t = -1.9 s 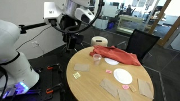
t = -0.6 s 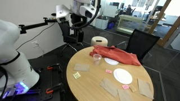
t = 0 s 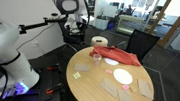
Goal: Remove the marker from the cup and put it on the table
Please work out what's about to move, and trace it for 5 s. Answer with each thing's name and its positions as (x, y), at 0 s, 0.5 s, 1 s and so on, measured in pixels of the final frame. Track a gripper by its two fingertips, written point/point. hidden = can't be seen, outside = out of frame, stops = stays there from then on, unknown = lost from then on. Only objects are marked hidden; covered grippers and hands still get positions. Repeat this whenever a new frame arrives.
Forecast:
gripper: (84, 44)/(84, 38) (86, 48)/(89, 42) (90, 50)/(92, 44) (90, 50)/(94, 44) (92, 50)/(96, 45) (94, 52)/(98, 47) (96, 54)/(99, 51) (95, 55)/(98, 52) (95, 55)/(97, 53) (96, 55)/(98, 53) (97, 57)/(99, 55)

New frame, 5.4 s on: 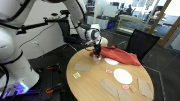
red and white marker: (97, 61) (97, 61) (97, 60) (97, 56) (97, 52) (97, 48) (99, 53) (100, 58) (99, 65) (98, 71) (98, 76)
gripper: (98, 57)/(99, 56) (98, 59)/(99, 57) (99, 59)/(99, 58) (98, 56)/(99, 56) (98, 51)/(99, 50) (99, 46)/(100, 46) (102, 49)/(103, 48) (102, 57)/(103, 56) (101, 65)/(103, 64) (100, 72)/(102, 71) (99, 77)/(101, 76)

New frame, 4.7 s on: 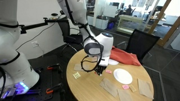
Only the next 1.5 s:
red and white marker: (98, 74) (98, 78) (97, 82) (97, 83)
gripper: (99, 75)/(101, 74) (99, 80)/(101, 79) (100, 84)/(105, 81) (101, 77)/(108, 72)

